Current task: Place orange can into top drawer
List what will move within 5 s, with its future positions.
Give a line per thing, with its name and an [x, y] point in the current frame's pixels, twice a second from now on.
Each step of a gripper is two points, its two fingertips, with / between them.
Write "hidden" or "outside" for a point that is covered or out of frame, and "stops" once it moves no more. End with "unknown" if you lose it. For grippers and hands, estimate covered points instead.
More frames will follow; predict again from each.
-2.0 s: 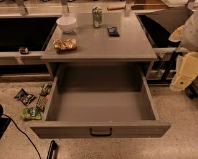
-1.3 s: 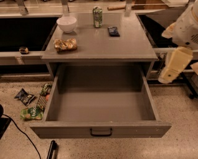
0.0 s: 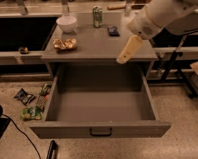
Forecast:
robot gripper with yellow fingers: [121, 61]/[128, 27] [108, 58]/[115, 27] [96, 54]/[102, 27] [85, 52]/[90, 26] [75, 50]/[81, 24] [68, 50]/[74, 24] [61, 52]/[67, 25] [59, 53]/[64, 29] [59, 56]/[64, 33] [60, 54]/[63, 37] [62, 49]/[64, 36]

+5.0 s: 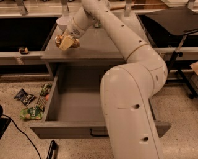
crushed orange can: [67, 42] [67, 32] [66, 32] [66, 37] [69, 47] [77, 63] [86, 79] [93, 85] [100, 90] [107, 97] [110, 102]
robot gripper with yellow fingers: [62, 49]/[64, 36] [61, 40]/[63, 24] [59, 40]/[62, 24] [59, 45]/[62, 30] [62, 54]/[65, 39] [69, 70]/[73, 56] [77, 85]/[82, 72] [84, 90]/[89, 78] [91, 94]/[96, 84] [98, 100]/[103, 91] [101, 103]/[107, 93]

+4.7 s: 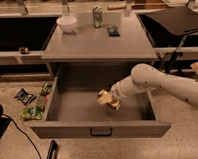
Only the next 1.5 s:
crushed orange can: [109, 100] [110, 102] [111, 105] [112, 107]
robot gripper with yellow fingers: [100, 102]/[106, 93] [101, 103]/[107, 93] [102, 104]/[109, 92] [102, 104]/[110, 92]

